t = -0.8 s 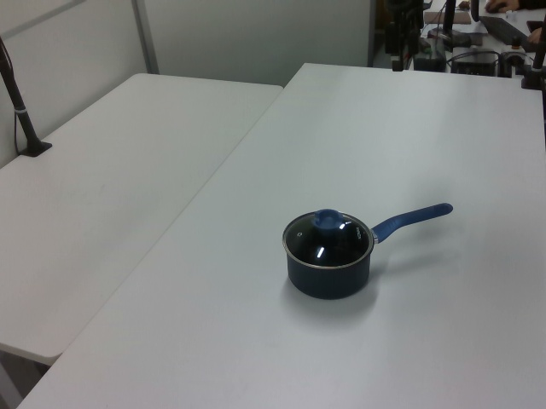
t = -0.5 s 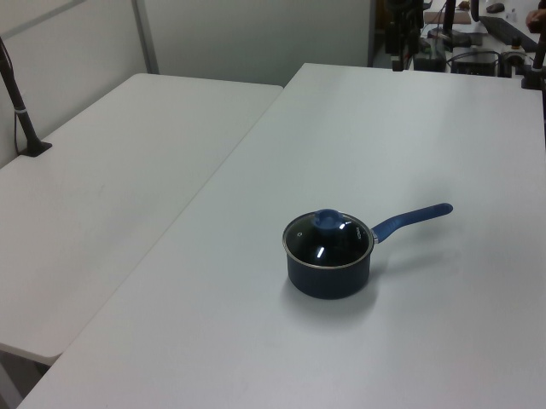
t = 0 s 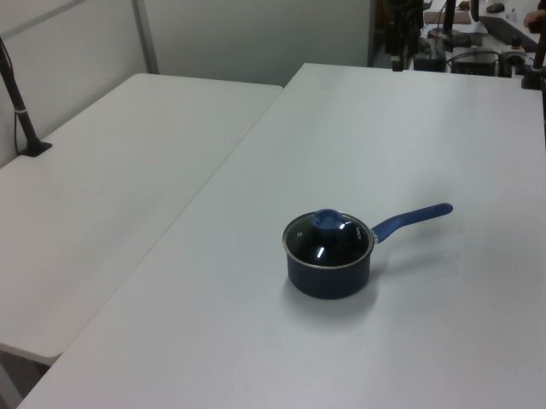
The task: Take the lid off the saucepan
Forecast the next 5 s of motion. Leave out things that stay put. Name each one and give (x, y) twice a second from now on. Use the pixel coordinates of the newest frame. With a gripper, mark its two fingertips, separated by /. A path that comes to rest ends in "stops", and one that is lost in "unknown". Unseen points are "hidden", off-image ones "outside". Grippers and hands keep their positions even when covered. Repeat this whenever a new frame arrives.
glass lid with blue knob: (328, 239) (328, 239) (328, 239) (328, 239) (328, 239) (328, 239) (328, 240) (328, 240) (331, 227) (338, 188) (351, 153)
gripper: (414, 55)/(399, 71) (398, 69)/(386, 86) (359, 125)/(348, 145) (346, 181)/(334, 206) (332, 199)/(319, 224) (331, 201)/(318, 227) (332, 211)/(320, 235) (331, 219)/(322, 238) (334, 210)/(325, 229) (343, 168)/(335, 185) (351, 134)/(344, 147)

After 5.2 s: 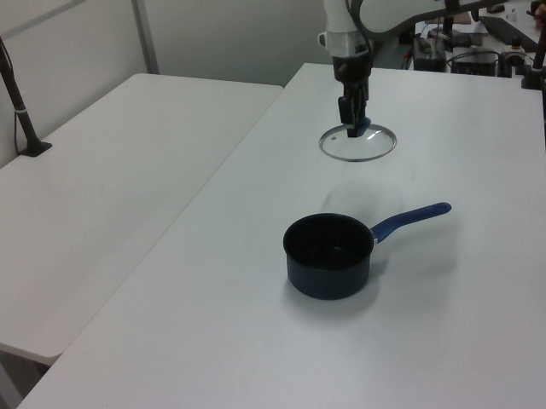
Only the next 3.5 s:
glass lid with blue knob: (358, 141) (363, 146) (363, 169) (364, 174) stops
gripper: (360, 125)/(353, 138) (367, 131)/(360, 143) (366, 154)/(359, 167) (367, 159)/(360, 172) (368, 159)/(360, 174) (371, 152)/(360, 170) (386, 107)/(372, 124) (401, 80)/(387, 97)

